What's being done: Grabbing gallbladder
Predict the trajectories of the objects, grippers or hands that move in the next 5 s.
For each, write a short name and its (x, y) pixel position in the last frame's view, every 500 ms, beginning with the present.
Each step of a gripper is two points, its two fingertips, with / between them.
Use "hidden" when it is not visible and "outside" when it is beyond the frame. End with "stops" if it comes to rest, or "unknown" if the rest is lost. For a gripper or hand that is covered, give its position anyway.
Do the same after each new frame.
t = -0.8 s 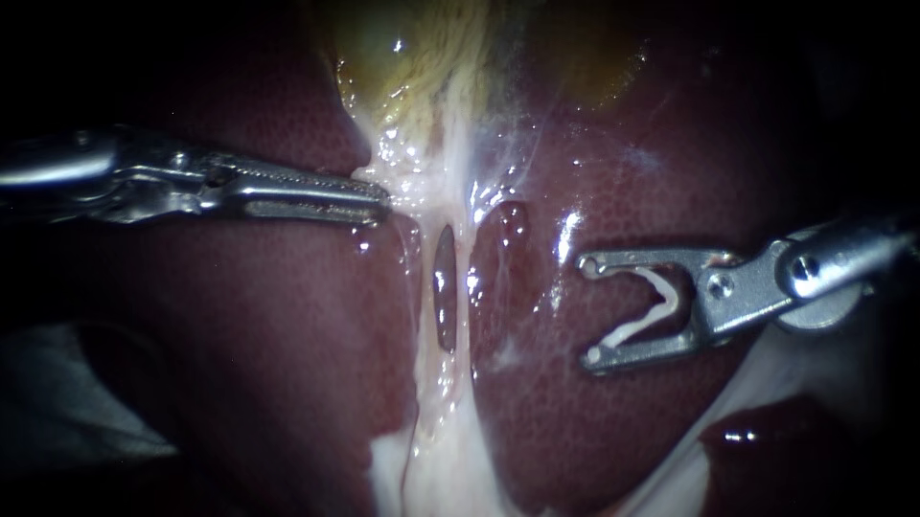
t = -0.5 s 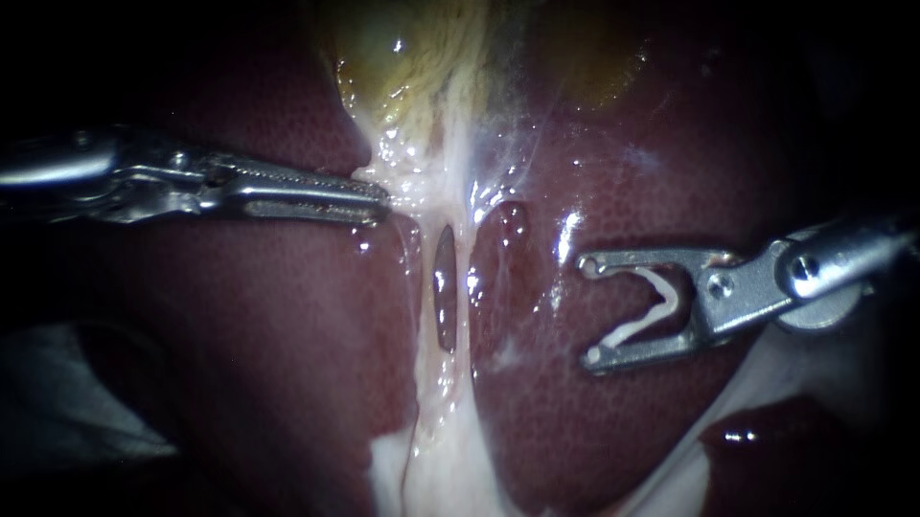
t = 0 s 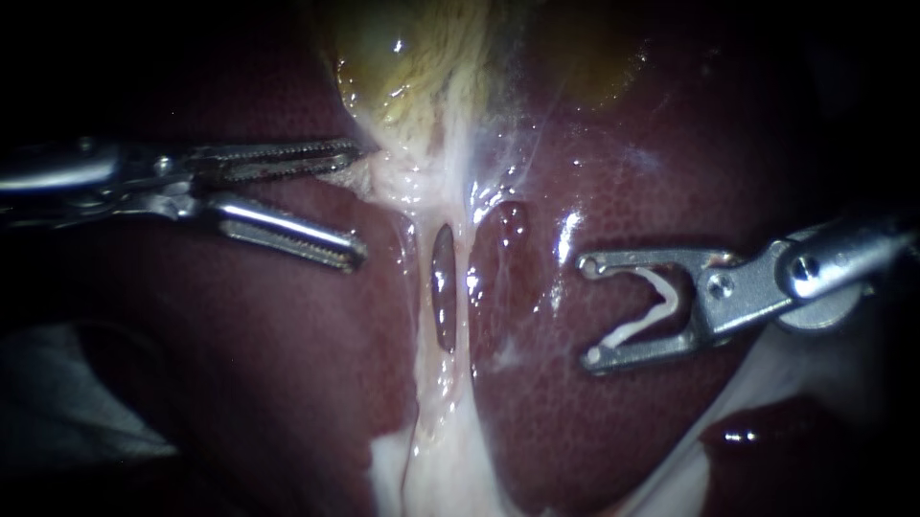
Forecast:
left gripper: (361, 149)/(362, 260) (358, 142)/(364, 258) (362, 124)/(367, 256) (372, 130)/(378, 256) (387, 153)/(395, 256) (401, 175)/(411, 256) (405, 185)/(409, 232) (407, 192)/(406, 213) (399, 186)/(397, 207) (378, 167)/(376, 187) (342, 131)/(340, 154)

